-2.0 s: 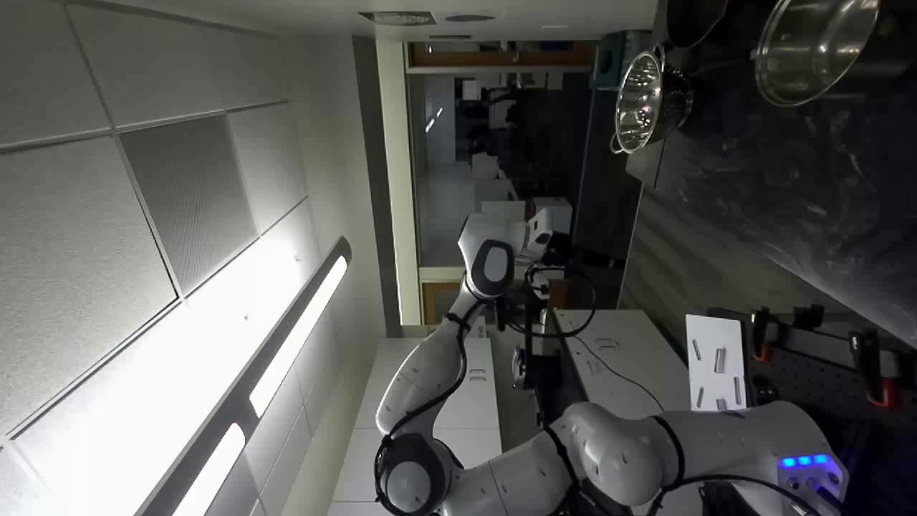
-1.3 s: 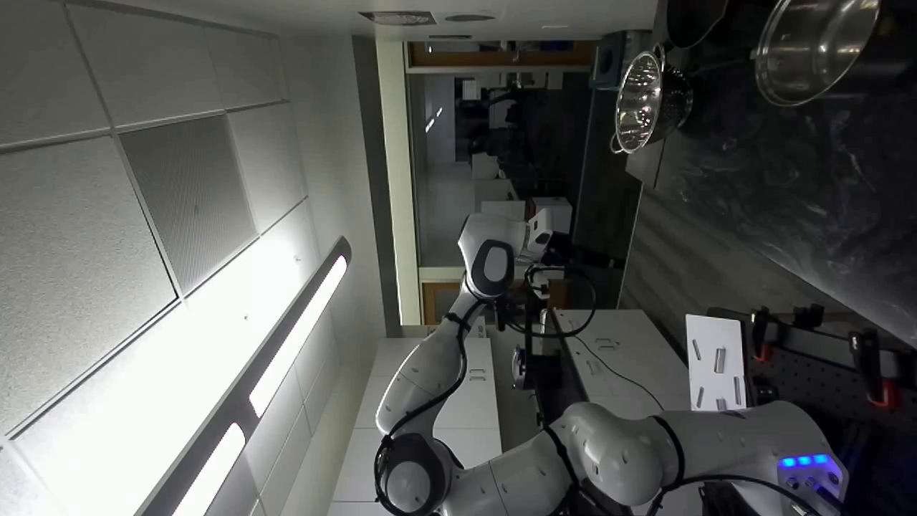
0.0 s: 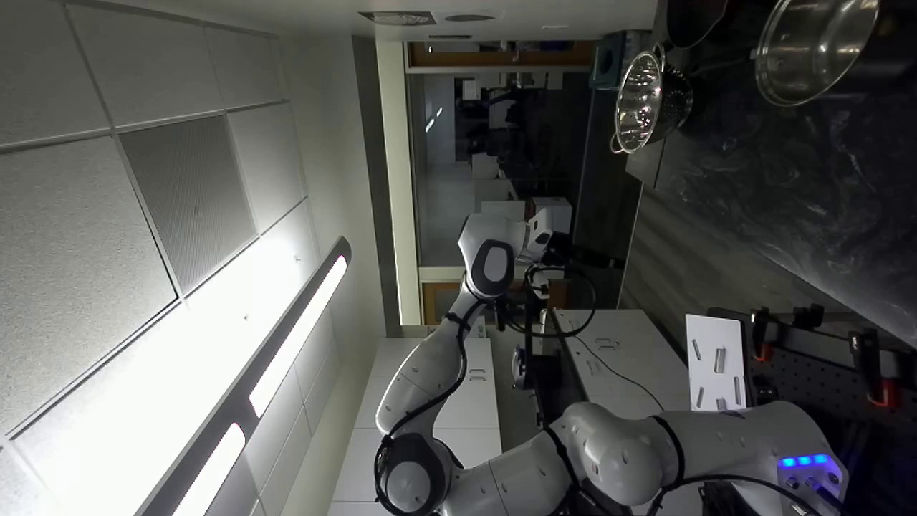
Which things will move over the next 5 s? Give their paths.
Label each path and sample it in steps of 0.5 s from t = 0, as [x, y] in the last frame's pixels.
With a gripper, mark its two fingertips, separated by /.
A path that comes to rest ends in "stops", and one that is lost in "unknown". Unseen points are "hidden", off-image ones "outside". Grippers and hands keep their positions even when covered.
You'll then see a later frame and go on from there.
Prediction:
gripper: [622, 264]/[605, 258] [622, 264]/[605, 258] [622, 264]/[605, 258] [622, 264]/[605, 258] [624, 249]/[607, 242] [629, 221]/[612, 213] [639, 209]/[620, 195] [648, 201]/[627, 183] [658, 198]/[635, 175] [671, 196]/[646, 165] [693, 200]/[667, 160]

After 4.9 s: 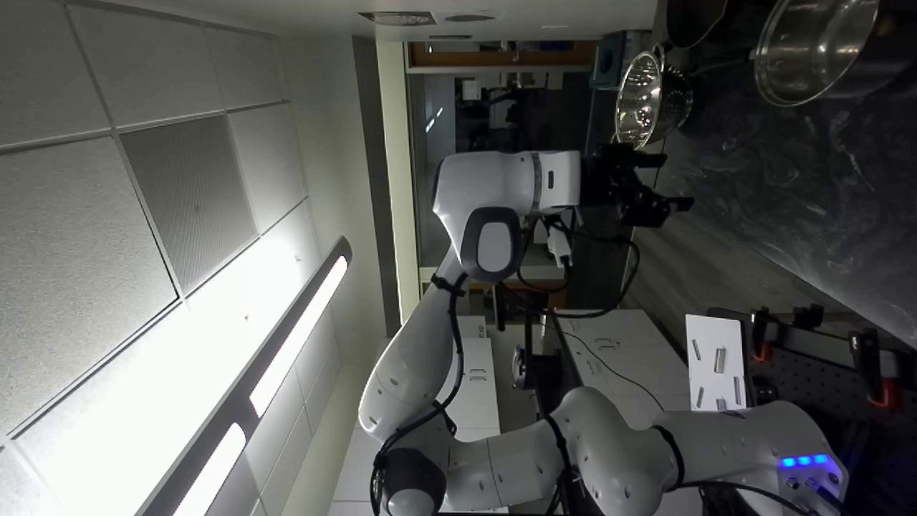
gripper: [690, 200]/[664, 161] [709, 177]/[681, 136] [719, 118]/[690, 80] [750, 82]/[718, 41] [814, 78]/[780, 27] [875, 86]/[840, 31] outside/[885, 10] outside outside outside outside

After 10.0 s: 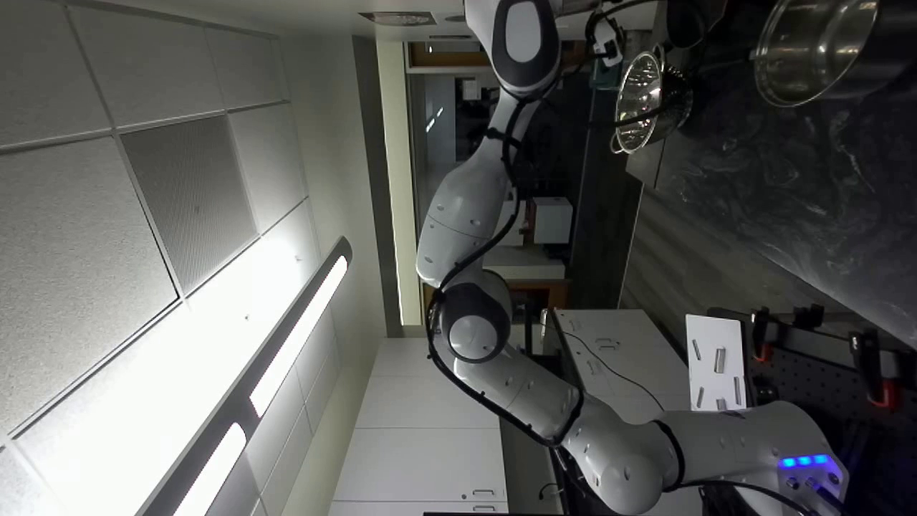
yellow cloth: hidden hidden [755, 20] [775, 30] [836, 33] [853, 37] stops
gripper: outside [739, 3]/[727, 1] [757, 34]/[744, 31] [771, 49]/[758, 45] [775, 51]/[753, 45] [775, 53]/[745, 47] [783, 23]/[749, 18] outside outside outside outside

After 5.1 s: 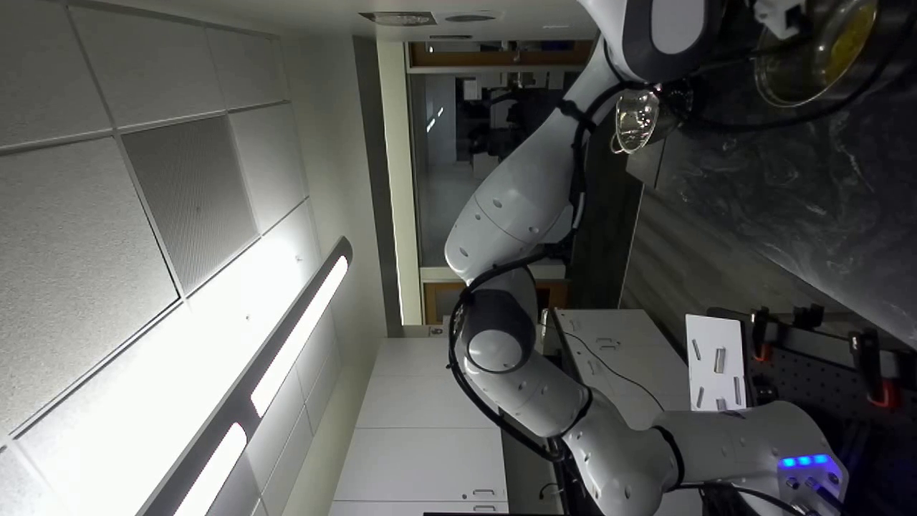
pink cloth: hidden hidden hidden hidden hidden hidden hidden hidden [724, 7] [731, 35] [749, 43]
gripper: outside outside outside outside outside outside outside outside outside outside [752, 10]/[748, 9]

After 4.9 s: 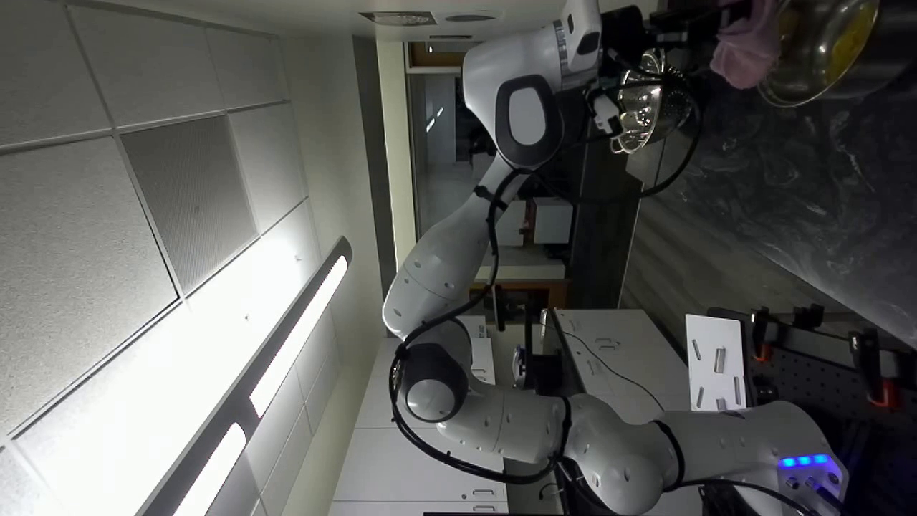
pink cloth: [747, 42] [755, 49] [757, 50] [757, 50] [822, 32] [844, 26] stops
gripper: [747, 6]/[743, 5] [758, 19]/[754, 18] [758, 19]/[754, 19] [758, 19]/[754, 19] [772, 22]/[749, 19] [771, 23]/[734, 18] outside outside outside outside outside

